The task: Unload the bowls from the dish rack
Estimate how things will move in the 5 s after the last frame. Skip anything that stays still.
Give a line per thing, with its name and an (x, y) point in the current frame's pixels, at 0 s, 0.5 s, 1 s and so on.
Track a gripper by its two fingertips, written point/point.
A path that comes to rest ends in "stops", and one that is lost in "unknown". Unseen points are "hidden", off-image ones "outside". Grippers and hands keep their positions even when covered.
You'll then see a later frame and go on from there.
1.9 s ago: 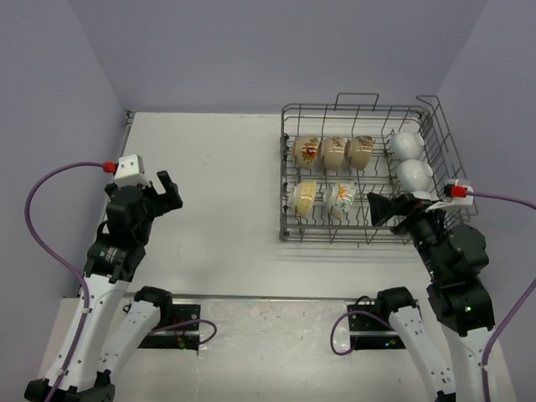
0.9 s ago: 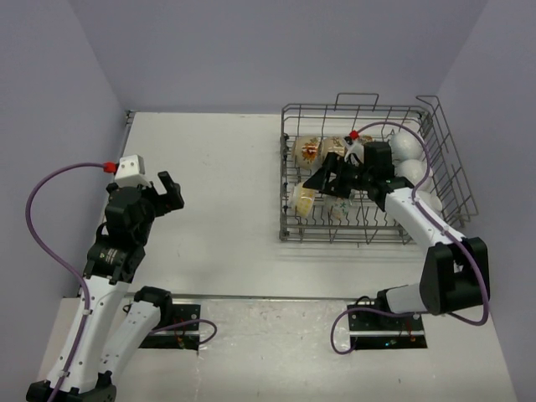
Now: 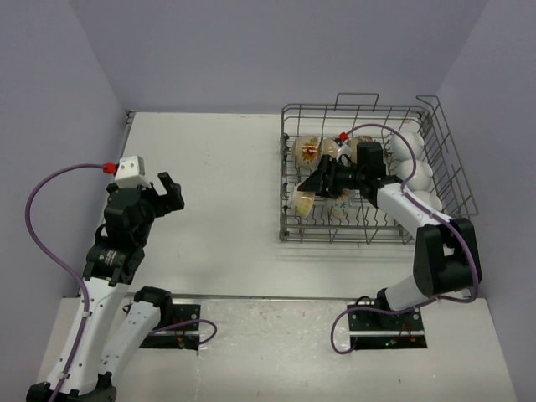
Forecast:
yellow patterned bowl: (302, 199) (302, 199) (302, 199) (301, 198) (301, 196) (302, 195) (301, 186) (300, 179) (298, 177) (296, 175) (293, 173)
robot's left gripper: (146, 192)/(178, 185) (147, 191)/(180, 185) (148, 191)/(180, 186) (148, 191)/(181, 186) (148, 191)/(180, 186) (147, 191)/(180, 186) (147, 191)/(180, 186) (147, 191)/(180, 185) (189, 127)/(218, 126) (259, 157)/(287, 163) (273, 174)/(282, 176)
robot's right gripper: (298, 189)/(306, 192) (298, 191)/(303, 194) (299, 193)/(301, 194) (300, 193)/(300, 193) (300, 191)/(300, 192) (301, 190)/(301, 190) (301, 188)/(301, 188) (302, 179)/(302, 180) (275, 190)/(275, 190) (282, 203)/(282, 202) (284, 201)/(284, 200)

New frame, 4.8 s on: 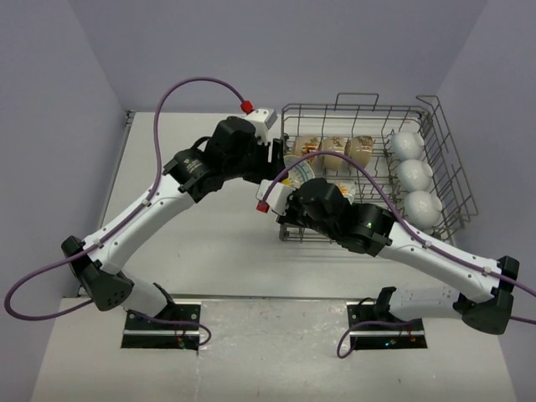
yellow patterned bowl: (295, 173) (291, 173) (259, 157) (197, 124) (186, 139) stops
robot's left gripper: (268, 169)/(287, 174) (275, 173)/(276, 173) (238, 148)/(239, 148) (187, 131)/(187, 131) (175, 142)/(175, 142) (162, 147)/(181, 132) (137, 122)/(162, 103) (164, 164)/(193, 155) (164, 180)/(195, 176) (169, 189)/(198, 186) (170, 193)/(200, 190)
robot's right gripper: (285, 199)/(285, 199) (280, 200)/(281, 199) (279, 197)/(302, 167) (332, 183)/(363, 174) (325, 205)/(353, 196) (329, 192)/(355, 191) (335, 184)/(357, 190) (334, 192)/(351, 198) (336, 192)/(346, 197) (335, 192)/(340, 195) (335, 193)/(338, 195)

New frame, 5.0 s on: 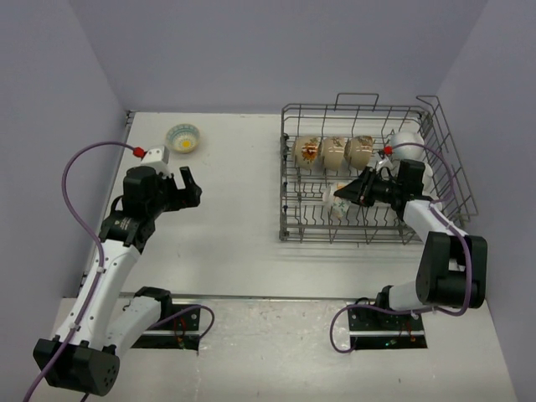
white bowl with orange and green flowers: (338, 199) (338, 198) (338, 197) (338, 196) (338, 195) (338, 195) (337, 195) (337, 180) (312, 174) (297, 186) (303, 188)
robot's left gripper: (170, 193)/(200, 190) (170, 193)/(199, 190) (169, 193)/(199, 189) (169, 193)/(199, 189) (169, 193)/(199, 189) (169, 192)/(199, 189) (169, 194)/(199, 191) (169, 194)/(199, 191) (172, 190)/(201, 187) (240, 147)/(270, 155) (264, 170)/(295, 179)
robot's right gripper: (335, 193)/(337, 195) (334, 194)/(335, 195) (334, 193)/(335, 194) (335, 189)/(336, 190) (335, 187)/(336, 188) (335, 187)/(335, 187) (334, 187)/(335, 188) (337, 176)/(337, 176) (316, 180)/(316, 180) (288, 211)/(289, 210) (291, 214)/(291, 213)

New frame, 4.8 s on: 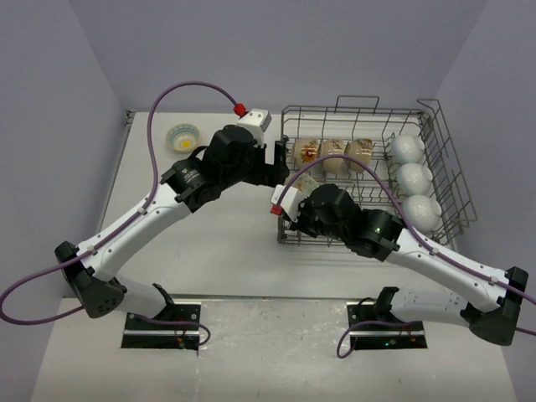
white bowl with orange and green flowers: (301, 188) (306, 188) (303, 186) (279, 173) (211, 139) (175, 125) (177, 126) (181, 125) (183, 131) (183, 135) (182, 136)
robot's left gripper: (257, 164)/(288, 172) (285, 181)/(294, 184) (287, 180)/(288, 180) (264, 166)/(265, 166) (182, 127)/(182, 126) (153, 132)/(153, 132) (163, 130)/(163, 129) (170, 131)/(170, 131) (170, 134)/(170, 134) (167, 139)/(172, 135) (167, 140)/(171, 137)
robot's right gripper: (292, 215)/(293, 214) (294, 210)/(294, 209) (292, 208)/(292, 207) (299, 207)/(321, 177) (342, 177)/(377, 170) (332, 195)/(363, 187) (330, 201)/(360, 191) stops

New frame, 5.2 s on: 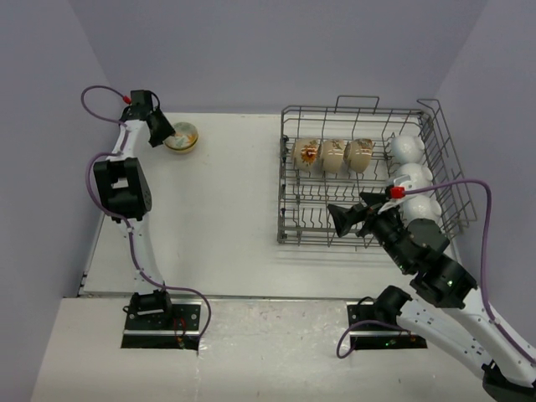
robot's left gripper: (163, 142)/(172, 136) (151, 145)/(172, 131) (120, 141)/(147, 122) (163, 195)/(191, 188) (168, 194)/(196, 190) (174, 195)/(202, 192) stops
robot's right gripper: (329, 204)/(358, 192) (323, 201)/(353, 191) (326, 183)/(354, 184) (328, 166)/(354, 169) (366, 146)/(387, 153) (367, 148)/(383, 155) (362, 149)/(372, 154) (358, 151)/(364, 154) stops

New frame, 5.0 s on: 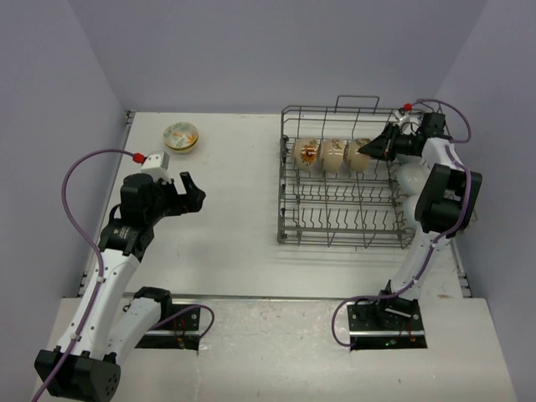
beige bowl with brown pattern: (358, 155) (358, 155) (358, 152) (365, 134) (347, 140) (300, 154) (282, 160) (292, 167) (279, 166) (250, 155) (220, 140)
robot's left gripper: (175, 195)/(204, 193) (175, 195)/(204, 193) (175, 195)/(203, 193) (175, 195)/(203, 193) (174, 195)/(202, 193) (170, 162)/(200, 159) (234, 131)/(267, 135) (262, 163)/(283, 167) (273, 168)/(274, 168) (212, 148)/(213, 147) (215, 157)/(216, 157)
robot's right gripper: (360, 150)/(361, 152) (360, 148)/(361, 150) (361, 142)/(361, 143) (369, 131)/(369, 131) (351, 136)/(351, 136) (282, 150)/(282, 149) (277, 196)/(278, 195) (281, 194)/(282, 193) (276, 194)/(277, 192) (279, 188)/(303, 158) (320, 174)/(352, 161)

